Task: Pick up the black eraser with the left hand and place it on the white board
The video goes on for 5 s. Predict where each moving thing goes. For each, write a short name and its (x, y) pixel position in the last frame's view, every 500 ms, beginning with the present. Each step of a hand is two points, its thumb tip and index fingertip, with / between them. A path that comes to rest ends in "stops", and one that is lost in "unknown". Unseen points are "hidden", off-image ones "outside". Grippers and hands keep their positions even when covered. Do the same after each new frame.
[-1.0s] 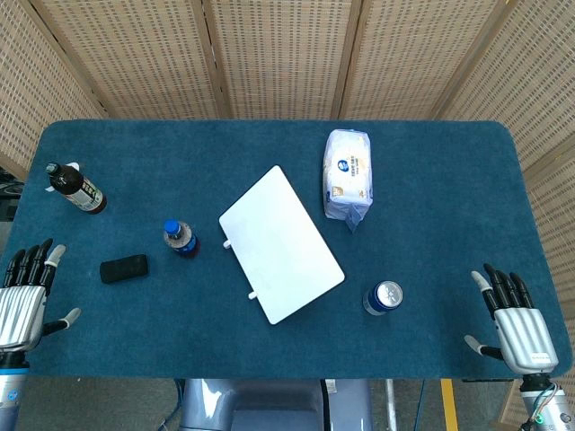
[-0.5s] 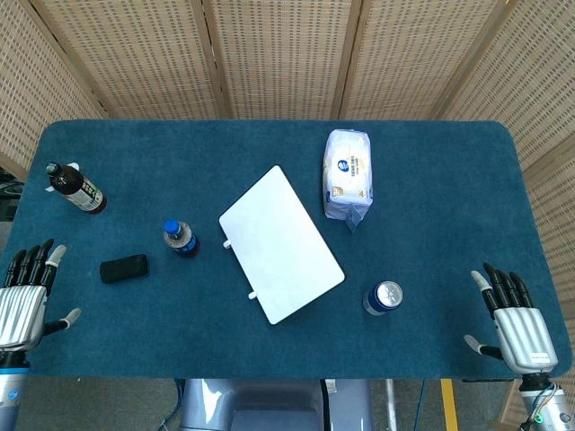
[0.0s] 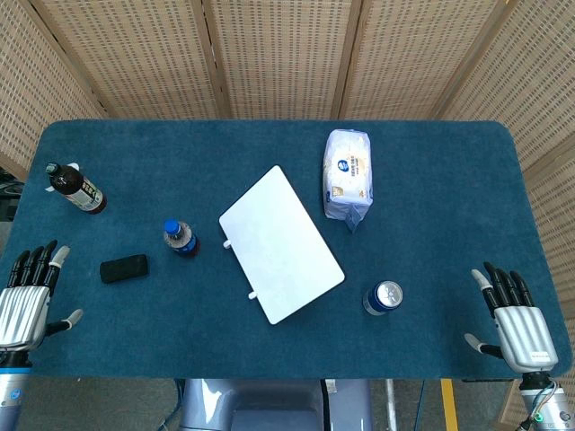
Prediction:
black eraser: (124, 268) (124, 268) (124, 268) (124, 268) (124, 268) (124, 268) (124, 268) (124, 268) (124, 267) (127, 261) (137, 241)
left robot hand: (81, 312)/(67, 248) (84, 312)/(71, 249) (90, 299)/(82, 247) (99, 285)/(96, 248) (108, 282)/(104, 248) (116, 283)/(114, 250) (122, 284)/(120, 252) (126, 285)/(125, 254) (128, 281)/(128, 254) (131, 276)/(131, 248) (139, 257)/(141, 227)

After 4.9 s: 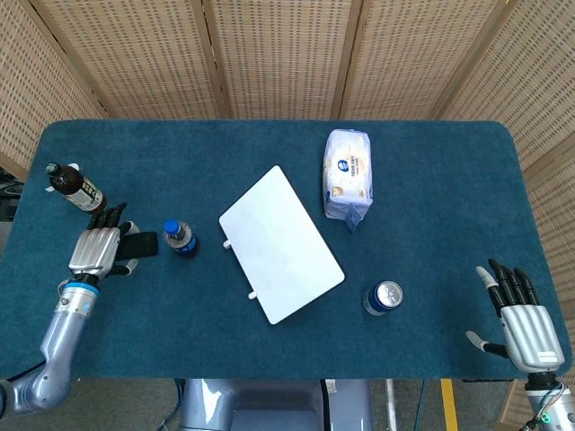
black eraser: (133, 246) (152, 221) (190, 208) (231, 215) (256, 229) (264, 237) (274, 242) stops
left robot hand: (136, 261)/(137, 233) (151, 238)/(156, 206) (186, 224)/(195, 192) (223, 230)/(237, 200) (246, 242)/(262, 214) (252, 250)/(270, 224) (261, 254)/(282, 230) (267, 254)/(287, 229) (268, 255)/(287, 230) (266, 256)/(293, 222) (265, 255)/(293, 217)
right robot hand: (467, 332)/(478, 268) (468, 332)/(479, 268) (471, 332)/(483, 266) (476, 330)/(492, 264) (480, 328)/(499, 261) (482, 327)/(500, 261) (484, 325)/(505, 260) stops

